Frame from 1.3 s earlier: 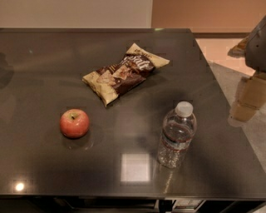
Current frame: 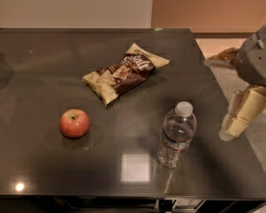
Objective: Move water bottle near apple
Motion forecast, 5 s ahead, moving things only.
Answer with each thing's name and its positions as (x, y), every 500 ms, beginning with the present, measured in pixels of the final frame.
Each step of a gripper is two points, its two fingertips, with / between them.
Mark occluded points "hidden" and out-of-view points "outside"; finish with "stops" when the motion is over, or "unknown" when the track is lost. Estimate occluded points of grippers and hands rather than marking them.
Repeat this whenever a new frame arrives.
clear plastic water bottle: (177, 136) (177, 136) (177, 136) (177, 136) (174, 133) (168, 126) (150, 113) (128, 104) (113, 103) (108, 105) (104, 108)
robot gripper: (205, 63)/(223, 138) (191, 73)/(216, 152) (177, 84)/(207, 162) (170, 93)/(195, 160) (165, 100)/(183, 149) (159, 101)/(170, 134) (141, 88)/(150, 120) (121, 77)/(127, 109) (105, 77)/(110, 107) (99, 80)/(105, 108) (95, 82)/(100, 111)

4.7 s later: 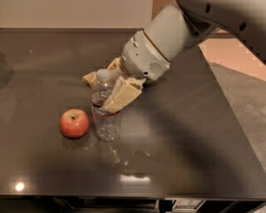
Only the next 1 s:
clear plastic water bottle: (106, 106) (103, 108) (101, 109)
robot gripper: (97, 81)/(103, 109) (94, 83)/(100, 112) (92, 84)/(98, 114)

